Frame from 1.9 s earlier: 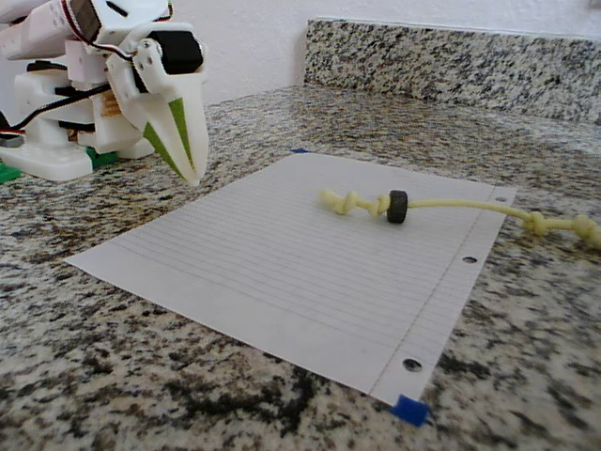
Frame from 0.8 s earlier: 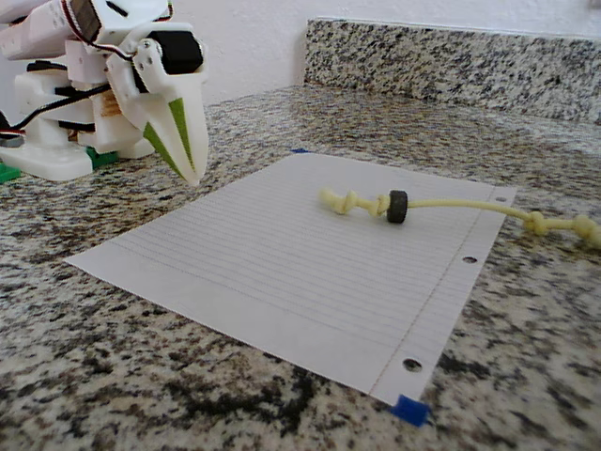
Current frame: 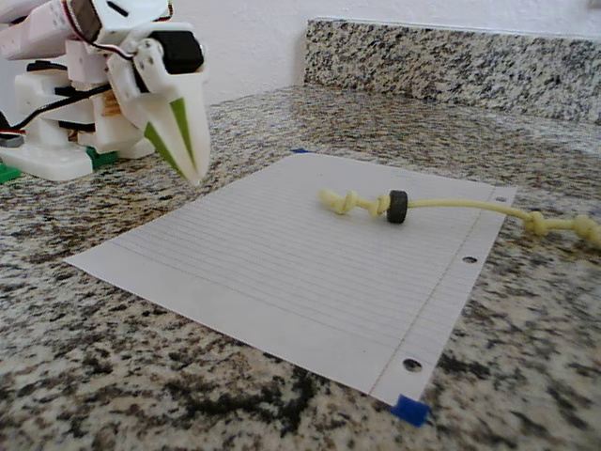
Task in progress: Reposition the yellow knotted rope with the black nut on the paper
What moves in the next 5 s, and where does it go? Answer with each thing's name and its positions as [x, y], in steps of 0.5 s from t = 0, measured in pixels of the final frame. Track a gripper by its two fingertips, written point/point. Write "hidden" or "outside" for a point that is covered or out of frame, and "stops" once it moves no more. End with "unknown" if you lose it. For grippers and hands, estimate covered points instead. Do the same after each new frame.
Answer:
white and green gripper: [195, 185]/[202, 180] [217, 166]/[226, 161] [238, 146]/[250, 141] [269, 143]/[283, 137] [314, 164]/[331, 157] [335, 177]/[352, 169] [340, 184]/[356, 176] [345, 192]/[360, 183] [348, 203]/[362, 192] [350, 215]/[363, 202] [351, 223]/[363, 209]

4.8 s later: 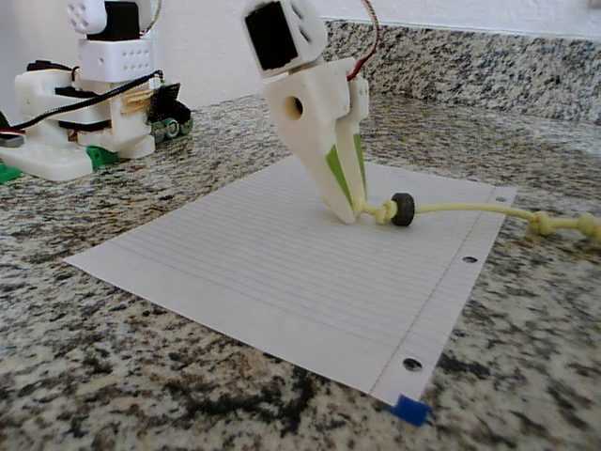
yellow knotted rope with black nut: [462, 212] hidden hidden hidden hidden [130, 141] [164, 154] [208, 170] [251, 187] [267, 201] [270, 207]
white and green gripper: [351, 223]/[363, 209] outside outside outside outside outside outside outside [285, 122]/[299, 101] [296, 115]/[325, 80] [276, 133]/[313, 93]

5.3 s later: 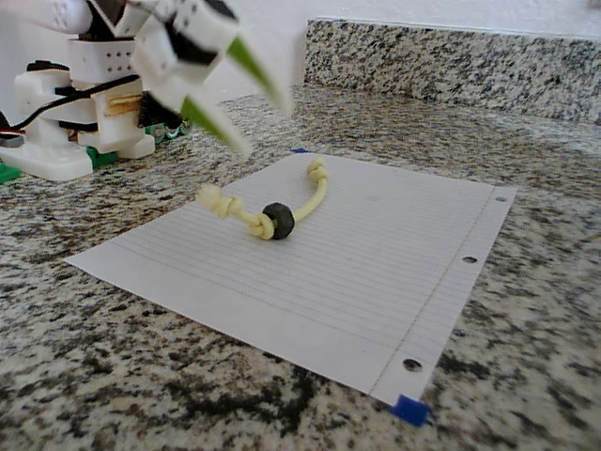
yellow knotted rope with black nut: [270, 207] [270, 207] [270, 207] [271, 206] [271, 206] [271, 206] [227, 184] [183, 163] [139, 141] [182, 157] [224, 173]
white and green gripper: [249, 156]/[288, 116] [236, 182]/[277, 153] [223, 209]/[265, 190] [219, 212]/[254, 198] [216, 216]/[243, 205] [212, 220]/[232, 213] outside outside outside outside outside

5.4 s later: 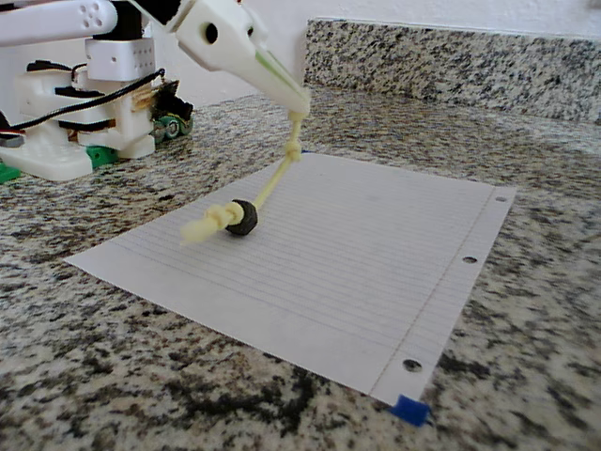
yellow knotted rope with black nut: [258, 186] [252, 196] [246, 207] stops
white and green gripper: [304, 114]/[310, 103] [310, 106]/[320, 94] [316, 99]/[331, 86] [305, 72]/[309, 59] [270, 105]/[274, 95] [228, 153]/[234, 147] [206, 181]/[213, 177] [212, 179]/[219, 174] stops

